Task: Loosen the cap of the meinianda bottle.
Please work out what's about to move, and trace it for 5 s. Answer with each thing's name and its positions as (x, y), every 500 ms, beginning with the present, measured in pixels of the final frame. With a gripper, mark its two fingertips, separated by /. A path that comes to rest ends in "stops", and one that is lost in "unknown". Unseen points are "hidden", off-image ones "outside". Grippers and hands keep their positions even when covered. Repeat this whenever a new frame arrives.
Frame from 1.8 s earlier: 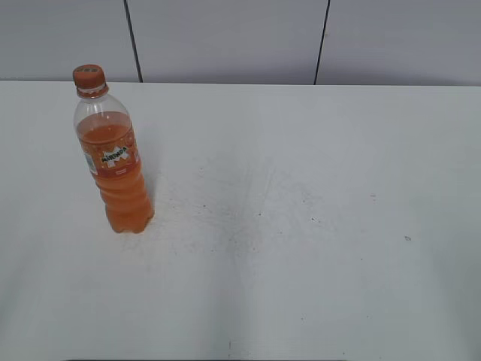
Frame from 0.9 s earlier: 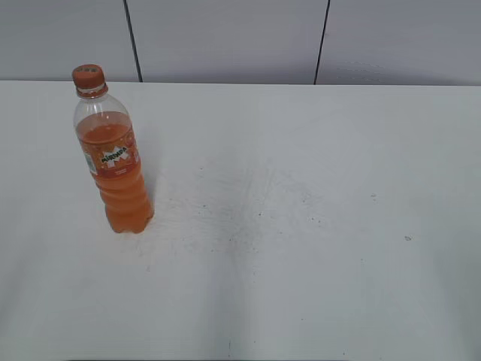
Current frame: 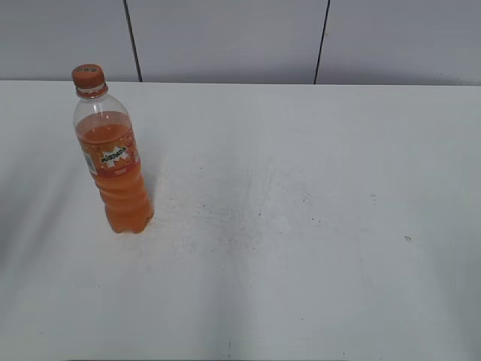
orange Mirinda soda bottle: (113, 154) (113, 154) (113, 154) (113, 154) (113, 154) (114, 154) (115, 154) (171, 145) (219, 155) (247, 166) (248, 168)
orange bottle cap: (88, 76) (88, 76) (88, 76) (88, 76) (88, 76) (89, 76) (93, 76) (158, 66) (215, 79) (247, 92) (248, 94)
robot's left gripper: outside outside/(6, 107) (44, 132)/(81, 164) (73, 127)/(102, 157) (104, 139)/(124, 167) (141, 148)/(153, 173) (142, 149)/(151, 168) (196, 152)/(204, 174) (274, 159)/(281, 183) (277, 167)/(283, 191) (278, 169)/(284, 194)

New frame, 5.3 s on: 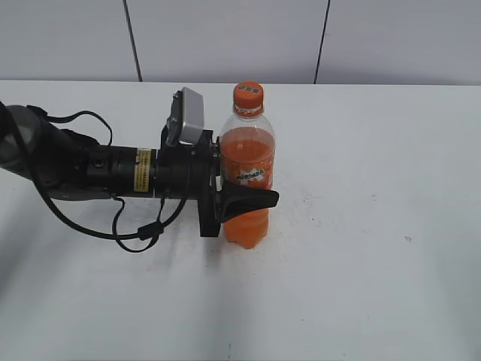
robot's right gripper: outside outside outside outside (440, 38)/(479, 53) (292, 15)/(334, 33) (227, 57)/(273, 68) (219, 79)/(264, 88) (218, 94)/(259, 100) (228, 96)/(254, 100) (229, 104)/(247, 93)

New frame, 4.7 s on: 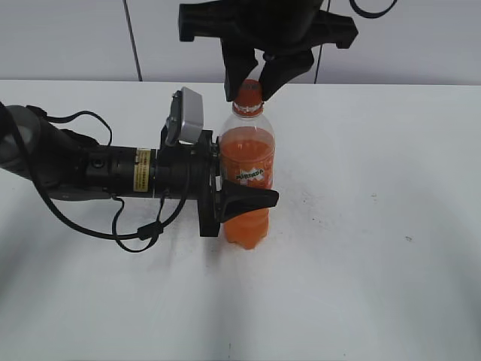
orange bottle cap: (248, 93) (247, 94) (251, 80) (296, 34) (403, 113) (460, 181) (473, 231) (458, 239) stops
robot's left gripper: (278, 169)/(284, 194) (278, 169)/(284, 194) (278, 169)/(284, 194) (278, 169)/(284, 194) (278, 169)/(284, 194) (278, 169)/(284, 194) (278, 169)/(284, 193) (277, 169)/(284, 193) (278, 169)/(284, 193) (278, 149)/(287, 186) (280, 62)/(291, 107)
robot's right gripper: (228, 98)/(253, 98) (230, 105)/(246, 92) (230, 87)/(241, 71) (285, 40)/(304, 27) (399, 116)/(420, 112) (470, 206)/outside (457, 239)/(476, 240) (448, 238)/(479, 239) (452, 230)/outside (458, 209)/outside outside

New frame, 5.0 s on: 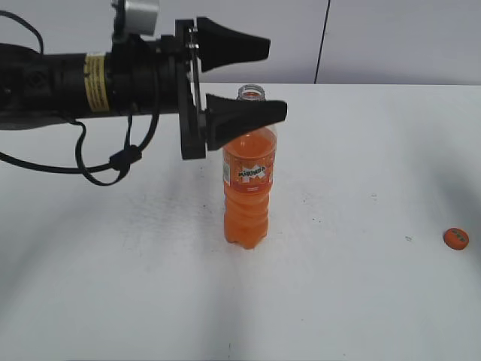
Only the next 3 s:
robot's left gripper: (280, 51)/(291, 96) outside (2, 111)/(55, 121) outside outside stops
robot's right gripper: outside outside outside (259, 40)/outside outside stops

